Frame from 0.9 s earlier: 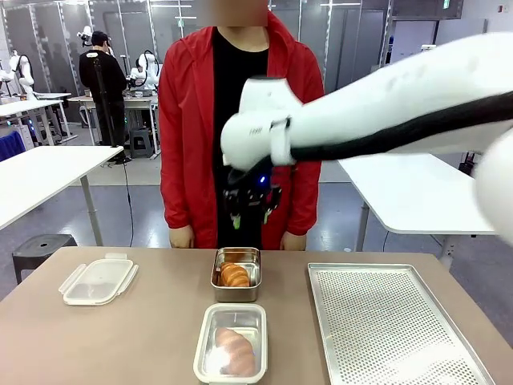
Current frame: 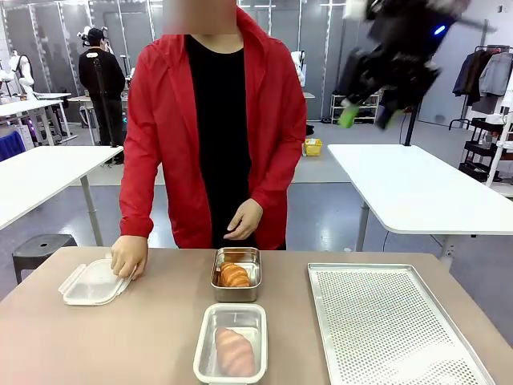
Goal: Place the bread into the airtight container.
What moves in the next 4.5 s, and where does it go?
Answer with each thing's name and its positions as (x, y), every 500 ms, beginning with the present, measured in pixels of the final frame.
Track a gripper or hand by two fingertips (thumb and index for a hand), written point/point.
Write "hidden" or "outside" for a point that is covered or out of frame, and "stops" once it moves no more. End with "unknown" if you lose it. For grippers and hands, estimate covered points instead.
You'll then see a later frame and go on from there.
clear plastic snap-on lid: (99, 281) (232, 219) (236, 266) stops
human hand on the left: (135, 277)/(122, 277) (204, 203)/(202, 213) (214, 257)/(203, 265) (215, 258)/(206, 266) (216, 259)/(209, 267) (225, 272)/(217, 281) (235, 287)/(227, 298) (236, 290)/(228, 298) (213, 229)/(216, 238) (165, 250)/(160, 257)
human hand on the right: (229, 229)/(224, 237) (259, 223)/(253, 246) (258, 261)/(270, 273) (257, 259)/(267, 273) (256, 257)/(264, 273) (247, 252)/(251, 265) (236, 246)/(235, 255) (232, 248)/(233, 257) (314, 237)/(315, 242) (297, 236)/(297, 239)
robot's right gripper: (386, 125)/(351, 122) (470, 83)/(427, 82) (466, 86)/(423, 85) stops

